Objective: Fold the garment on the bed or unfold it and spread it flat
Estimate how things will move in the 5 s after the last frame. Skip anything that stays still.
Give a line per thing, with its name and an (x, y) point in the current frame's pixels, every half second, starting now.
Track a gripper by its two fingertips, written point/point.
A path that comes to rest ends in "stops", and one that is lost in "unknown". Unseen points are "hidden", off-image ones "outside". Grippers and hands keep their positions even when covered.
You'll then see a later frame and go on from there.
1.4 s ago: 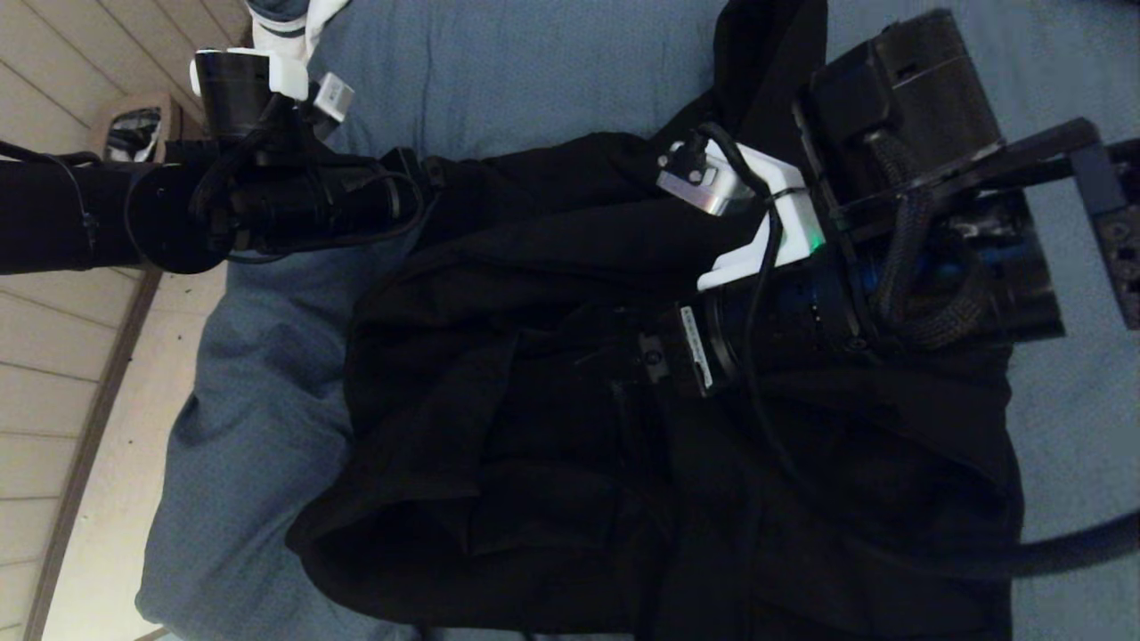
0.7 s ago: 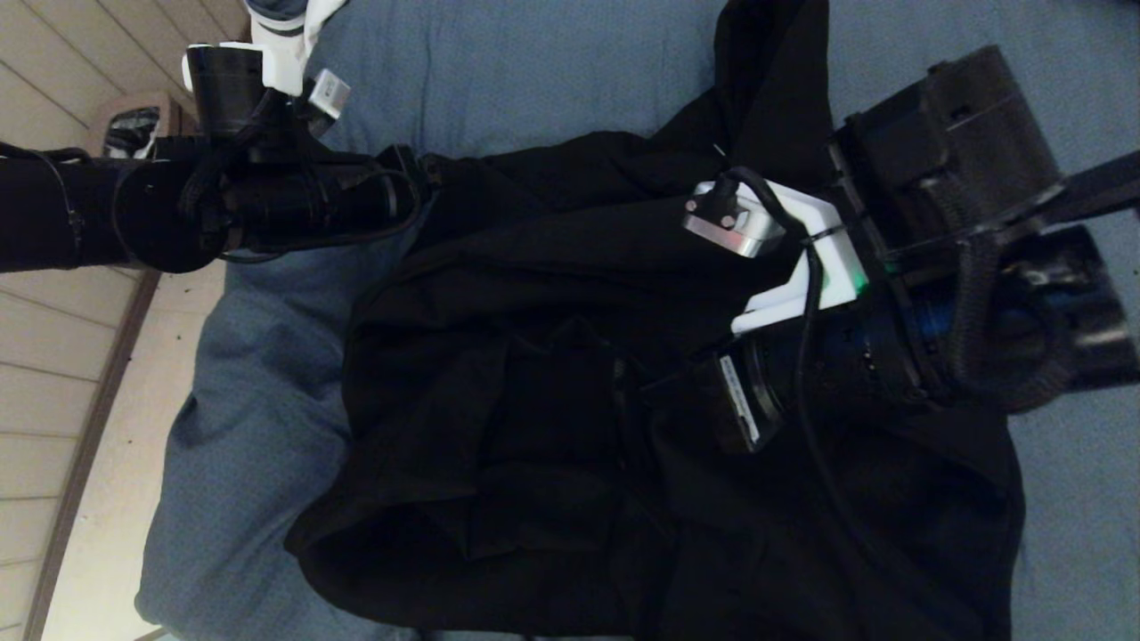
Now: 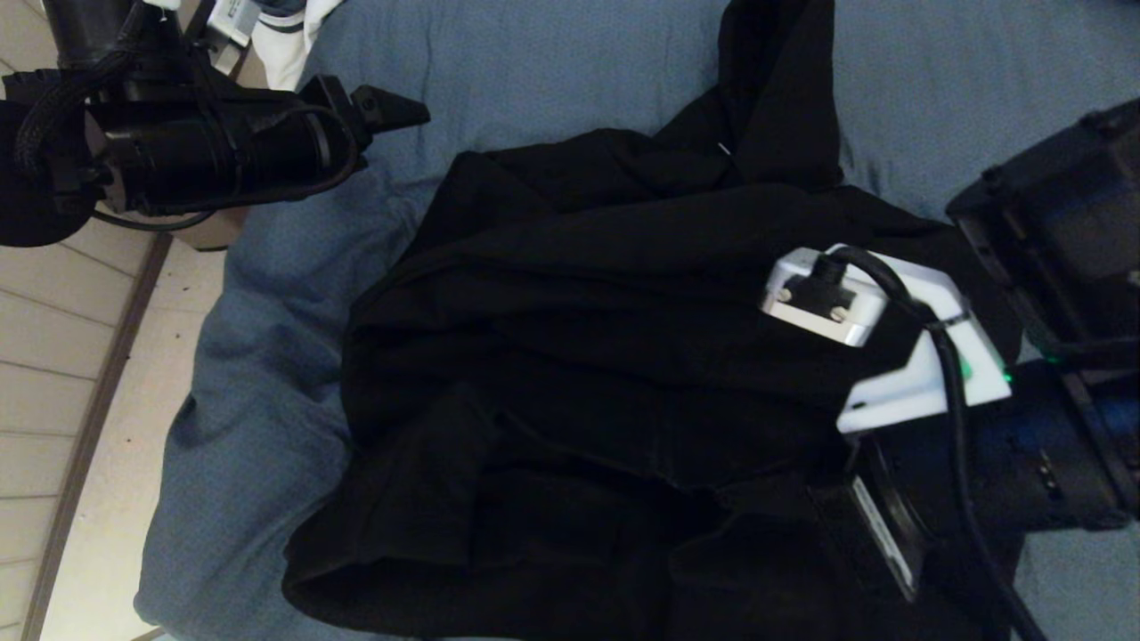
robot's left gripper: (365, 158)/(430, 109) (365, 155)/(430, 105) (369, 159)/(434, 112) (371, 162)/(435, 116) (373, 165)/(437, 119) (374, 167)/(438, 121) (375, 170)/(439, 125) (402, 190)/(467, 148) (409, 195)/(473, 155) stops
robot's right gripper: (726, 495)/(728, 492) outside outside outside outside outside outside/(875, 597) (736, 572)/(738, 565) outside outside (781, 609)/(782, 606)

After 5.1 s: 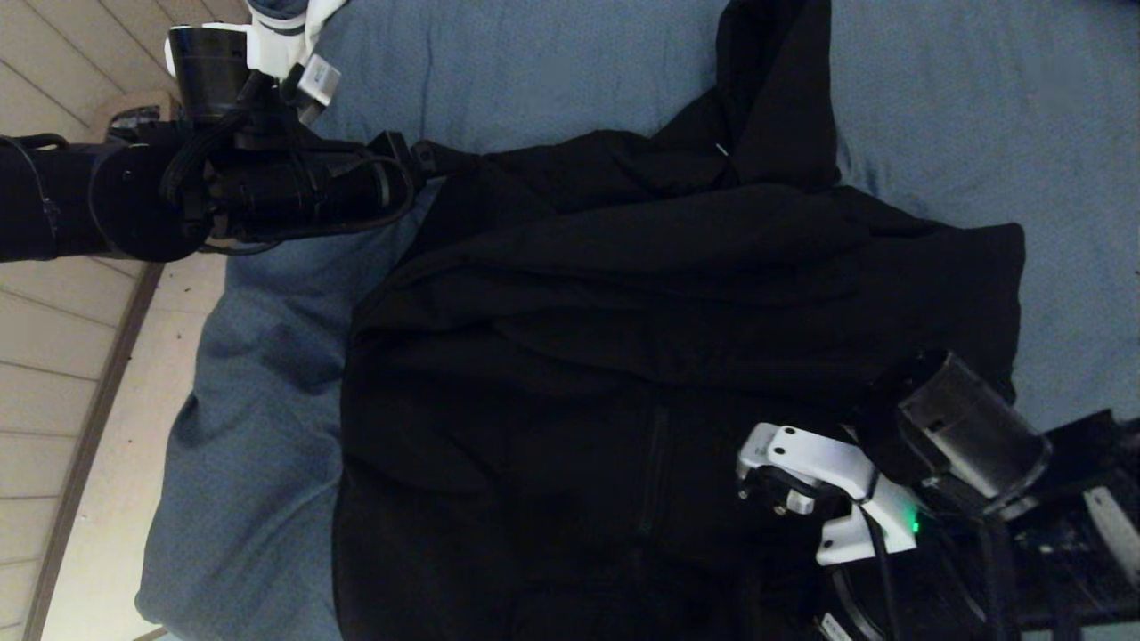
robot's left gripper: (406, 199)/(467, 160) (406, 200)/(467, 160) (406, 202)/(467, 163) (406, 201)/(467, 162) (407, 200)/(468, 161) (412, 202)/(471, 165) (391, 183)/(450, 141) (345, 132)/(409, 76) (347, 90)/(384, 57) (513, 141)/(515, 140) (668, 136)/(705, 132)
robot's right gripper: (766, 593)/(767, 590) (794, 567)/(795, 563) (858, 573)/(859, 569) (732, 577)/(734, 573) outside outside (831, 536)/(833, 533) (822, 277)/(825, 275) (817, 209)/(819, 208) (817, 158)/(819, 158) (837, 161)/(840, 161)

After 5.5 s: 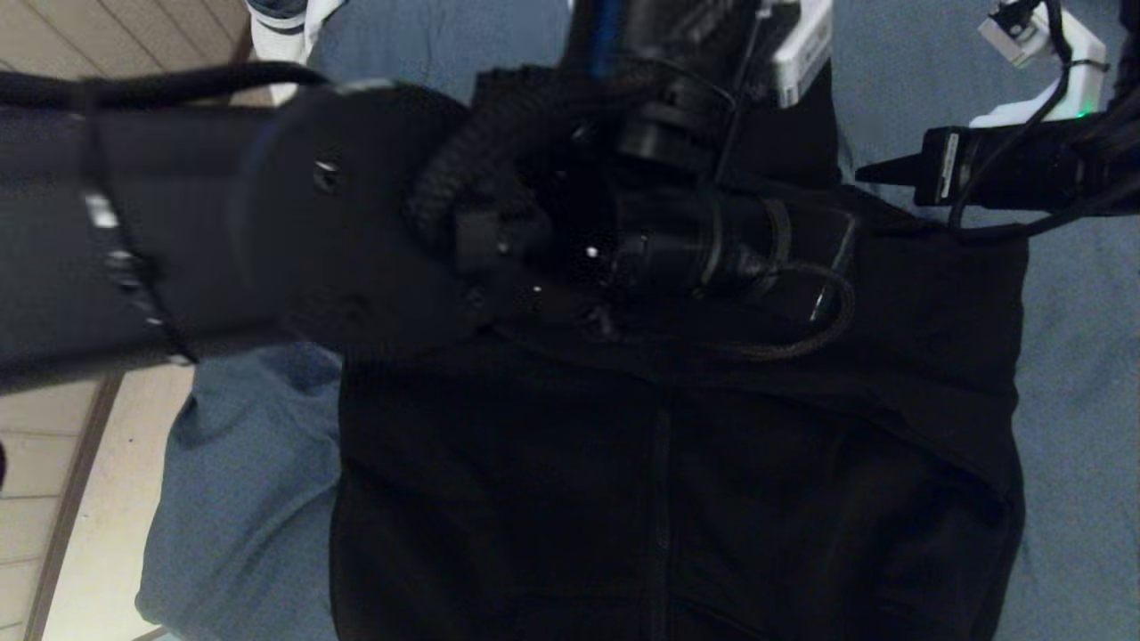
black zip hoodie: (680, 417) (680, 417) (680, 417) (680, 417) (677, 413) (667, 402) (658, 392) (643, 390) (638, 393) (647, 396) (654, 399)
robot's left gripper: (746, 221)/(858, 250) (707, 223)/(815, 262) (675, 192)/(780, 231) (692, 205)/(749, 228) (716, 208)/(718, 209) (646, 110)/(648, 111) (444, 10)/(447, 11) outside (3, 66)/(6, 65) outside/(40, 56) (19, 71)/(132, 61)

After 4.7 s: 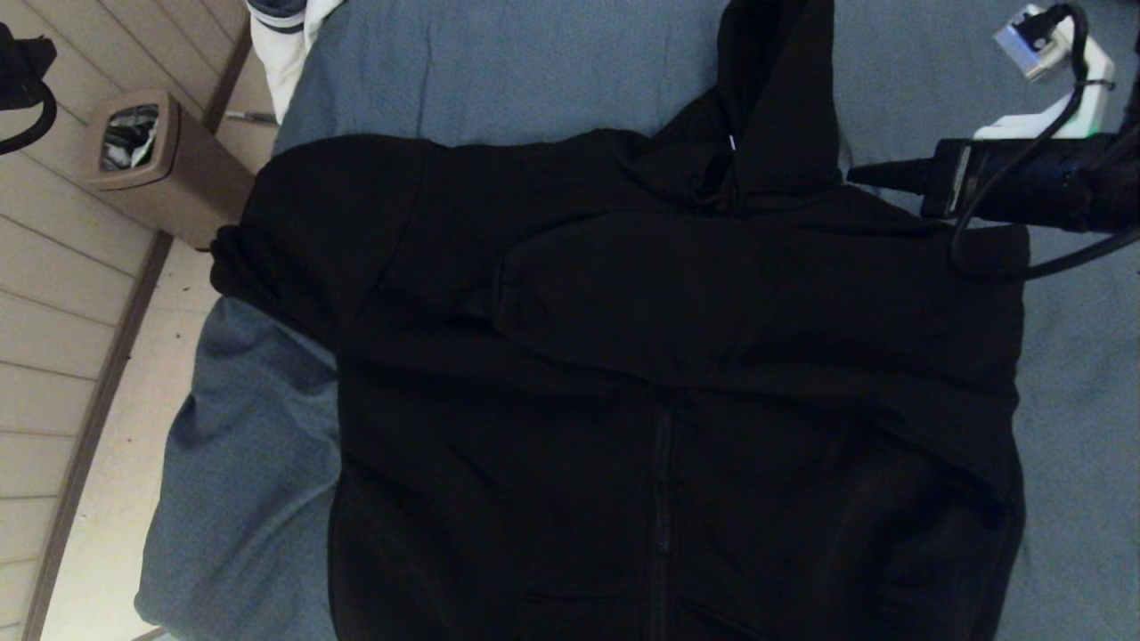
black zip hoodie: (654, 399) (654, 399) (654, 399) (654, 399) (654, 399) (654, 399) (654, 399) (654, 399) (662, 396) (670, 394) (677, 392)
robot's left gripper: outside/(44, 43) (138, 108)/(242, 95) (284, 167)/(372, 143) (308, 167)/(391, 136) (315, 175)/(398, 145) (313, 174)/(397, 143) (310, 168)/(394, 137) (309, 167)/(394, 135) (305, 162)/(390, 129) (293, 151)/(380, 116) (285, 143)/(372, 106)
robot's right gripper: (862, 171)/(864, 171) (874, 149)/(875, 149) (814, 154)/(816, 154) (585, 229)/(587, 228) (484, 284)/(533, 264) (480, 321)/(552, 275) (495, 339)/(546, 296) (524, 298)/(527, 295) (644, 216)/(648, 214) (1026, 149)/(1032, 147) outside

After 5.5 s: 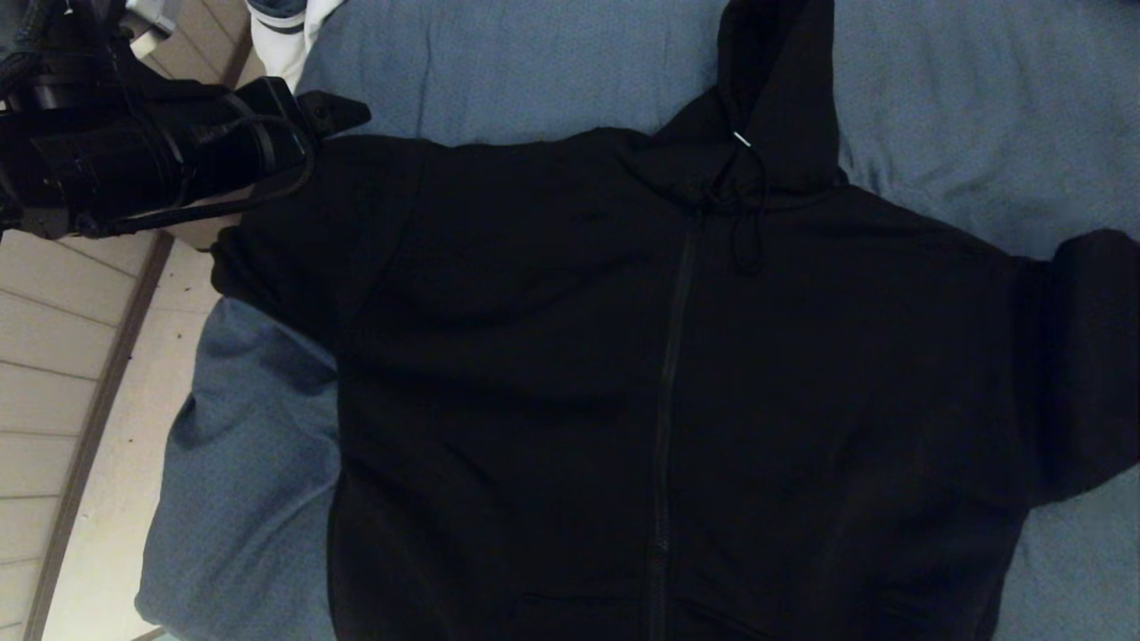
robot's left gripper: (284, 143)/(372, 106) (285, 143)/(373, 105) (284, 141)/(372, 103) (281, 140)/(369, 102) (336, 131)/(362, 116) (407, 108)/(409, 108) (451, 130)/(485, 118) (450, 144)/(512, 128) (459, 169)/(534, 161) (458, 153)/(540, 153) (460, 168)/(542, 171)
robot's right gripper: outside outside outside outside outside (961, 173)/(964, 174) (893, 181)/(896, 181) (878, 183)/(881, 183) (878, 182)/(881, 182) (898, 160)/(900, 160) (898, 164)/(901, 163)

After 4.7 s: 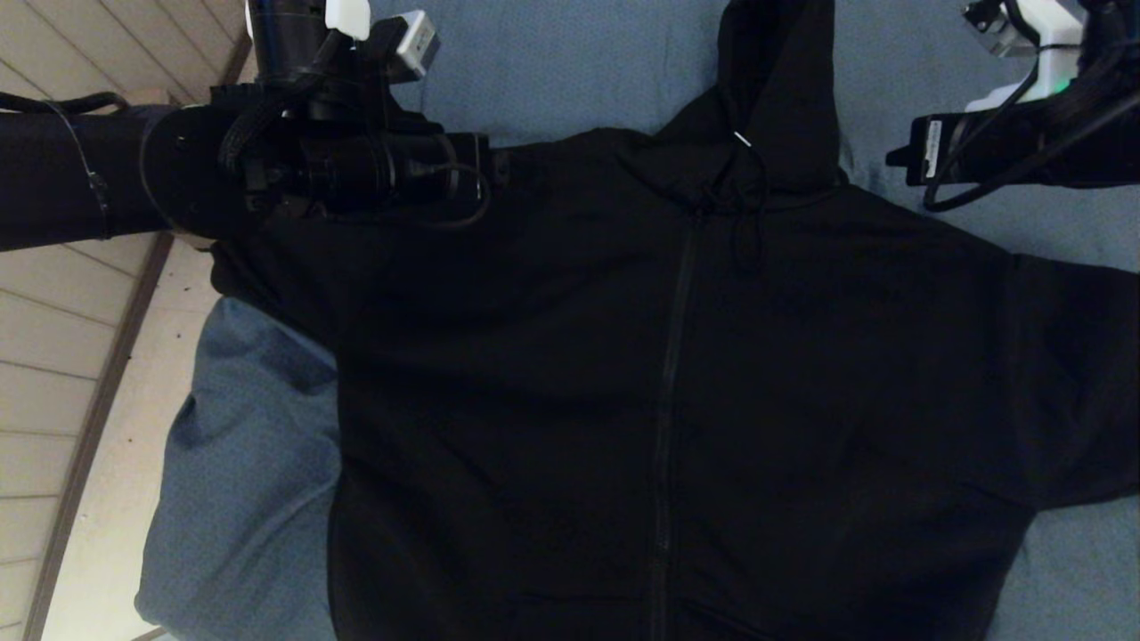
black zip hoodie: (680, 397) (680, 397) (680, 397) (680, 397) (680, 397) (682, 399) (679, 385) (672, 345) (662, 328) stops
robot's left gripper: (462, 160)/(544, 161) (460, 168)/(542, 171) (460, 170)/(542, 173) (465, 178)/(547, 182) (470, 182)/(551, 190) (492, 183)/(529, 187) (500, 148)/(502, 148) (428, 63)/(430, 63) (335, 47)/(337, 47) (335, 66)/(337, 66) (332, 63)/(334, 63)
robot's right gripper: (899, 159)/(902, 159) (895, 162)/(908, 161) (866, 177)/(931, 168) (839, 215)/(919, 203) (828, 226)/(901, 215) (858, 226)/(861, 225) (867, 185)/(872, 184) (862, 138)/(867, 137) (843, 83)/(849, 82) (818, 102)/(824, 101) (793, 102)/(856, 87)

